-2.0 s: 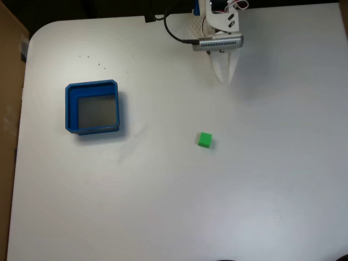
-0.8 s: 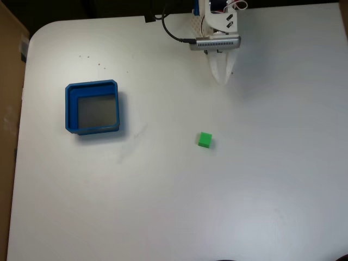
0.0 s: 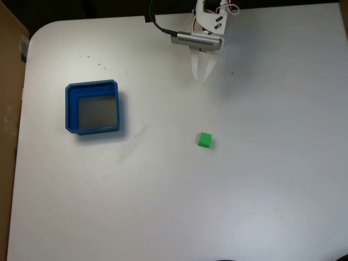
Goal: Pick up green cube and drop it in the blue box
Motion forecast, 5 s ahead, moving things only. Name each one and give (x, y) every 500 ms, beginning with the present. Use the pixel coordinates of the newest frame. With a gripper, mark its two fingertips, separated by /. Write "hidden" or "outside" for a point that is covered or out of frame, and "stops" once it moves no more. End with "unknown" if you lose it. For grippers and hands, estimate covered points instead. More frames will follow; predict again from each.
gripper: (200, 83)/(198, 83) (215, 84)/(213, 84) (215, 83)/(214, 83) (215, 98)/(214, 98) (214, 115)/(212, 115) (207, 133)/(205, 134) (206, 136)/(192, 138) (211, 138)/(195, 138) (216, 138)/(201, 139) (217, 147)/(202, 147) (216, 147)/(201, 147)

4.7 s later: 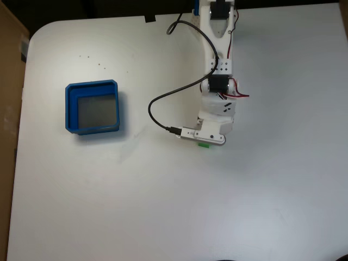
green cube: (205, 140) (205, 140) (206, 140) (206, 141) (164, 120) (111, 93) (94, 82) (90, 92) (89, 96) (87, 99) (88, 109)
gripper: (217, 147)/(202, 148) (216, 147)/(201, 148) (216, 147)/(203, 147) (215, 147)/(208, 147) (187, 138)/(179, 137) (115, 101)/(108, 96) (96, 88)/(90, 83) (91, 102)/(86, 97) (90, 106)/(85, 101) (86, 110)/(81, 105) (86, 111)/(79, 104)

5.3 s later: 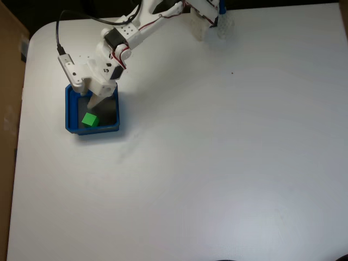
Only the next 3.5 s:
gripper: (86, 111)/(78, 103) (91, 107)/(83, 100) (109, 84)/(101, 77) (131, 66)/(128, 63) (149, 59)/(147, 57) (156, 65)/(155, 64) (178, 78)/(176, 77) (220, 85)/(219, 85)

